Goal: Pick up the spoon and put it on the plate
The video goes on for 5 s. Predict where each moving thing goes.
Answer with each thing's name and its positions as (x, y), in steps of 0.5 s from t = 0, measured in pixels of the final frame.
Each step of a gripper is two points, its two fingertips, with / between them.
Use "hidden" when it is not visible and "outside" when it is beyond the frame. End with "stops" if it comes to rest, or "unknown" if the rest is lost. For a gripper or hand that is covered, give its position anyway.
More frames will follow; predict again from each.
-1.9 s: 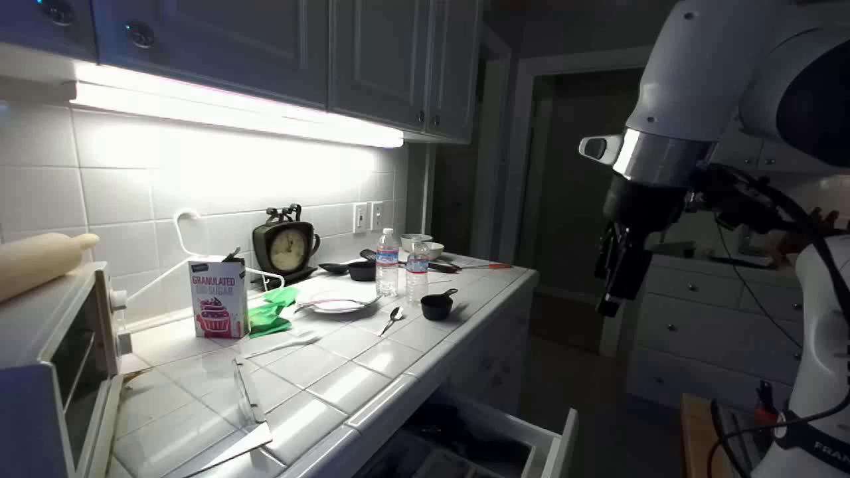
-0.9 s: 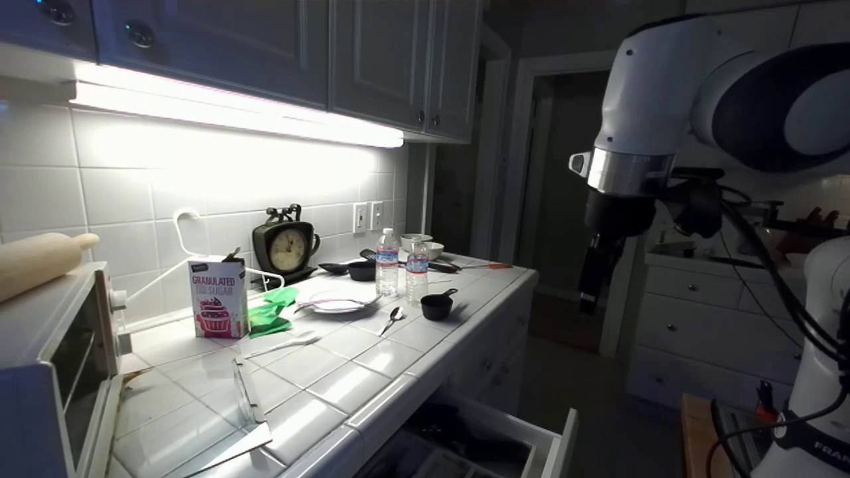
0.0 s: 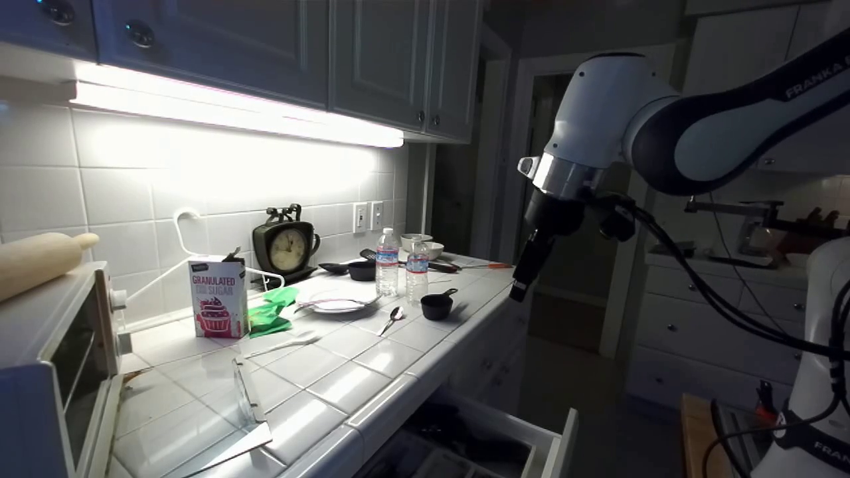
gripper: (528, 276)/(515, 297) (531, 275)/(512, 295) (531, 282)/(498, 297) (499, 288)/(463, 299) (480, 290)/(444, 298) (477, 284)/(442, 293) (464, 284)/(430, 290) (441, 289)/(409, 294) (429, 298)/(396, 302) (423, 303)/(389, 306) (422, 298)/(389, 301)

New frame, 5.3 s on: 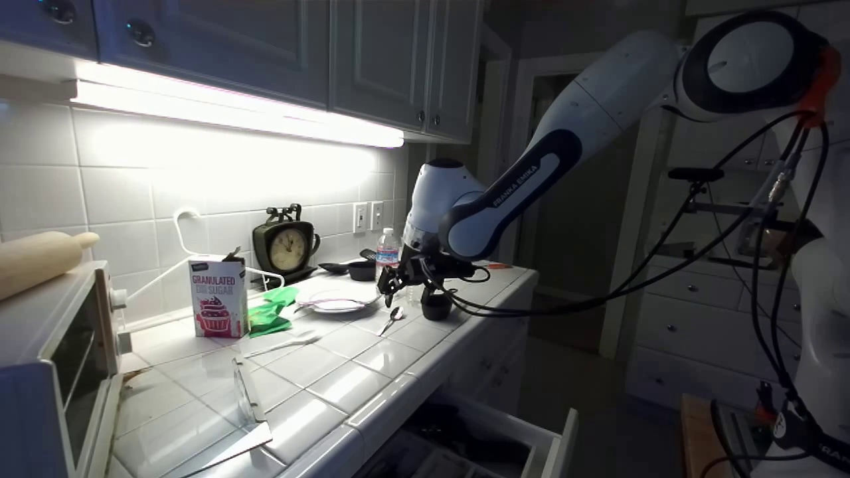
gripper: (422, 301)/(389, 304) (414, 313)/(381, 315) (409, 318)/(377, 320) (399, 319)/(380, 321) (389, 320)/(386, 320) (388, 320)/(386, 320) (388, 320)/(386, 320) (390, 315)/(388, 315) (395, 303)/(390, 304) (403, 306)/(382, 311) (409, 312)/(379, 321)

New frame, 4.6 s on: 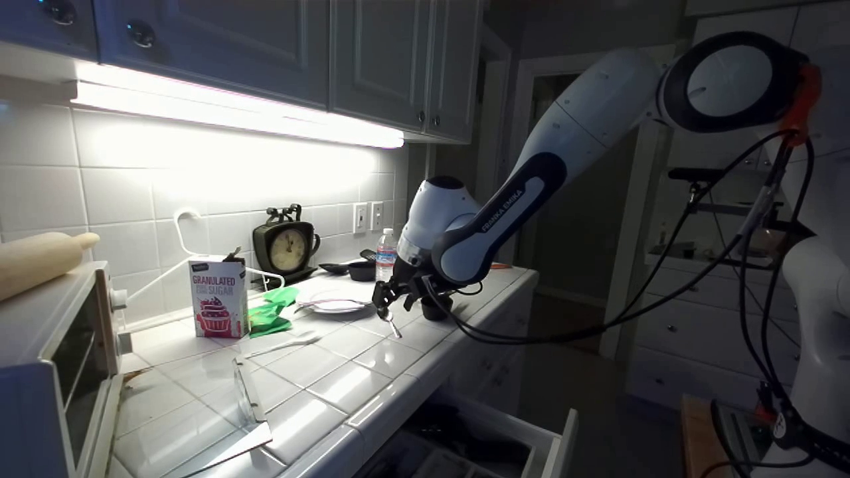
metal spoon: (390, 321) (390, 321) (390, 321) (393, 321) (392, 317) (390, 305) (387, 301) (385, 299) (385, 299) (380, 299) (373, 300)
gripper: (404, 308)/(381, 314) (408, 313)/(380, 321) (401, 318)/(388, 322) (395, 321)/(393, 322) (394, 318)/(392, 319) (392, 305)/(389, 306) (390, 304)/(388, 305) (389, 298)/(387, 300) (388, 298)/(387, 300) stops

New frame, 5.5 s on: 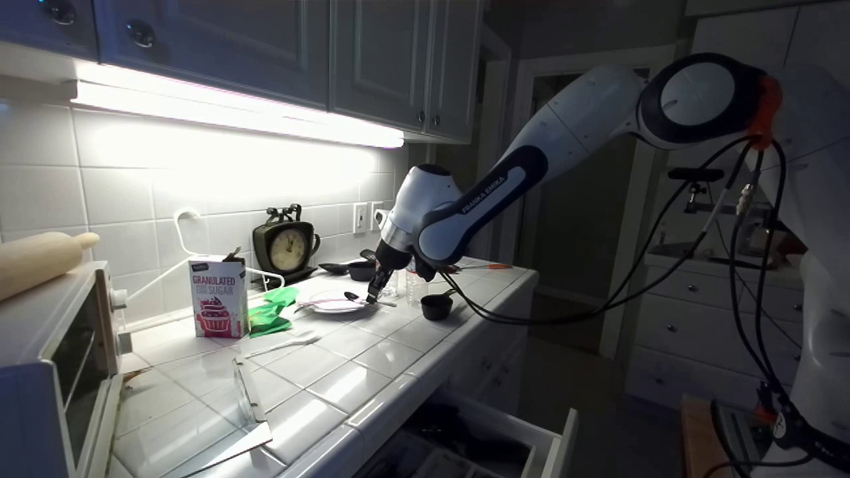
metal spoon: (367, 300) (358, 303) (351, 302) (346, 303) (342, 305) stops
gripper: (371, 299)/(370, 301) (363, 302)/(363, 304) (357, 301)/(356, 303) (351, 303)/(351, 305) (347, 304)/(347, 306) (345, 303)/(345, 305) (345, 304)/(345, 306) (346, 303)/(345, 306) (346, 293)/(345, 309) (348, 286)/(346, 311) (346, 280)/(339, 304)

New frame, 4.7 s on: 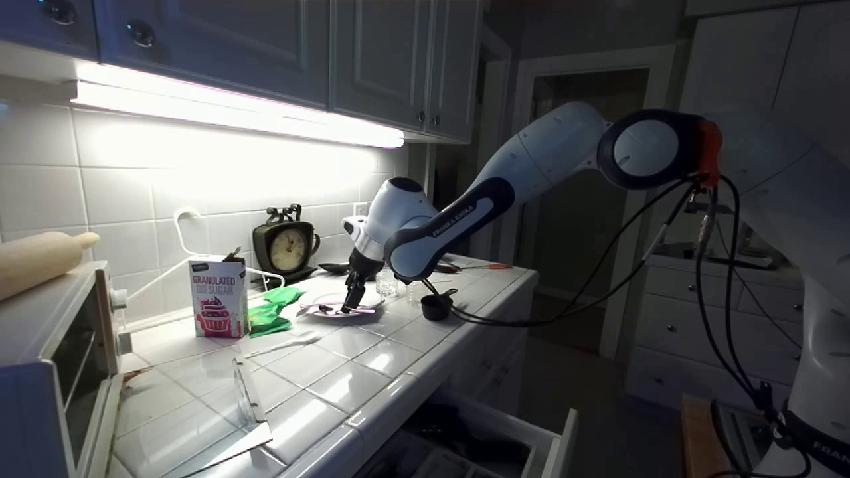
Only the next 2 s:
gripper: (349, 286)/(345, 310) (346, 277)/(337, 301) (366, 278)/(353, 299) (385, 283)/(366, 299) (400, 287)/(375, 299)

